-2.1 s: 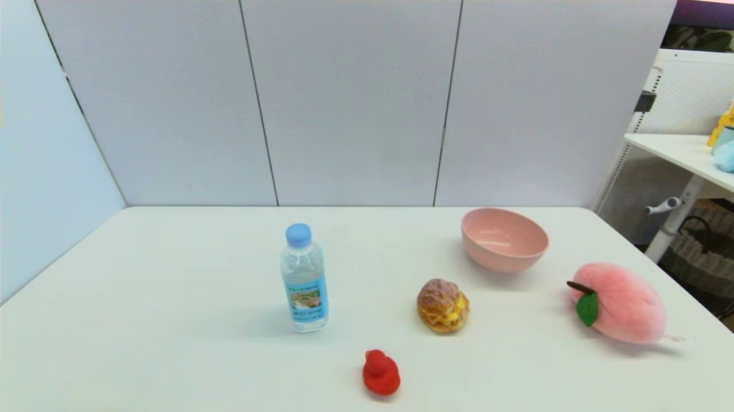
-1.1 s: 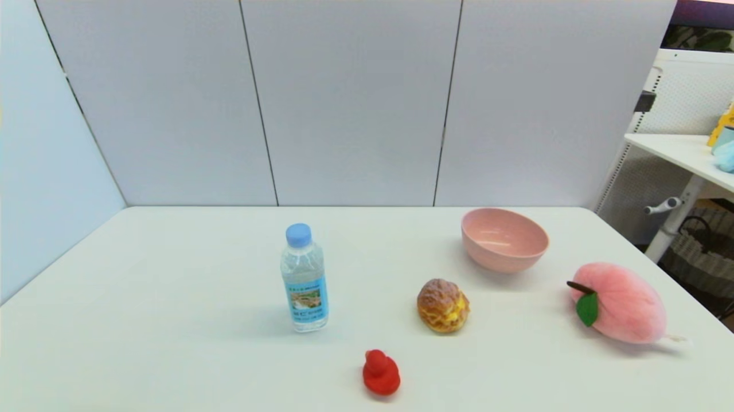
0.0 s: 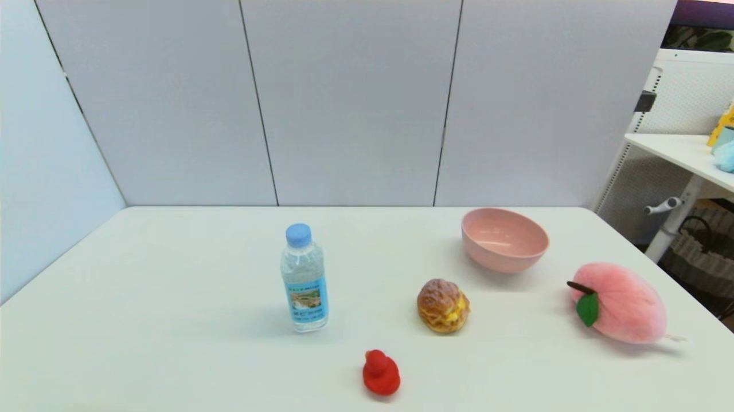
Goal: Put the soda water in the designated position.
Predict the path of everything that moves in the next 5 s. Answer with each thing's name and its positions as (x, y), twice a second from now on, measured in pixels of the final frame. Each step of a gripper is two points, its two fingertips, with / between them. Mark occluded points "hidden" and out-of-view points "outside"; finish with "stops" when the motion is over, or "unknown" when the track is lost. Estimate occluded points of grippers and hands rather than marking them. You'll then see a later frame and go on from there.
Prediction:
black robot gripper: outside (565, 118)/(582, 115) (479, 160)/(509, 128) (432, 216)/(444, 171) (390, 238)/(404, 198) (342, 273)/(354, 223) (307, 301)/(321, 244) (294, 298)/(310, 244) (282, 294)/(298, 245) (275, 295)/(293, 246) (272, 298)/(292, 249)

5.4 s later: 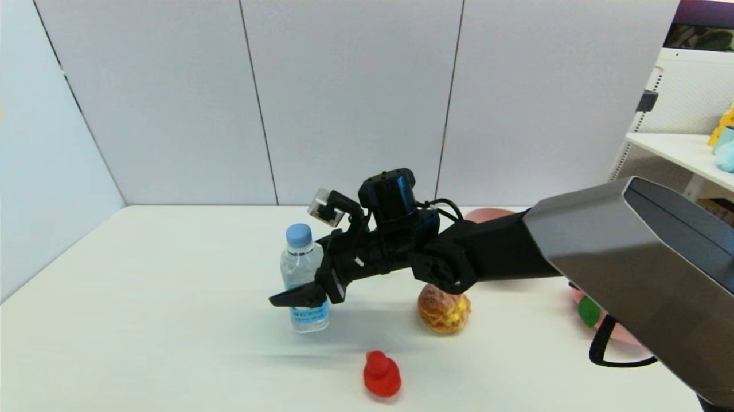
clear water bottle with blue cap: (304, 280) (298, 279) (312, 255) (350, 229) (402, 205) (445, 192) (442, 209) (432, 225) stops
black robot gripper: (270, 300)/(291, 251) (274, 287)/(287, 257) (290, 261)/(300, 238) (329, 234)/(338, 215) (383, 210)/(390, 195) (427, 197)/(432, 184) (425, 214)/(430, 201) (416, 227)/(421, 213) (415, 227)/(419, 213) (414, 228)/(420, 207) (413, 229)/(421, 200)

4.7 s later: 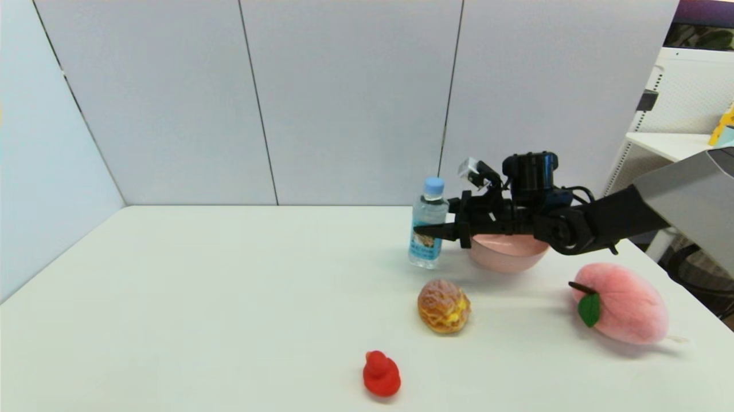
black robot gripper: (413, 229)/(420, 205) (417, 209)/(426, 181) (446, 152)/(459, 123) (514, 118)/(535, 92) (603, 196)/(660, 168) (667, 336)/(722, 314) outside outside outside outside outside

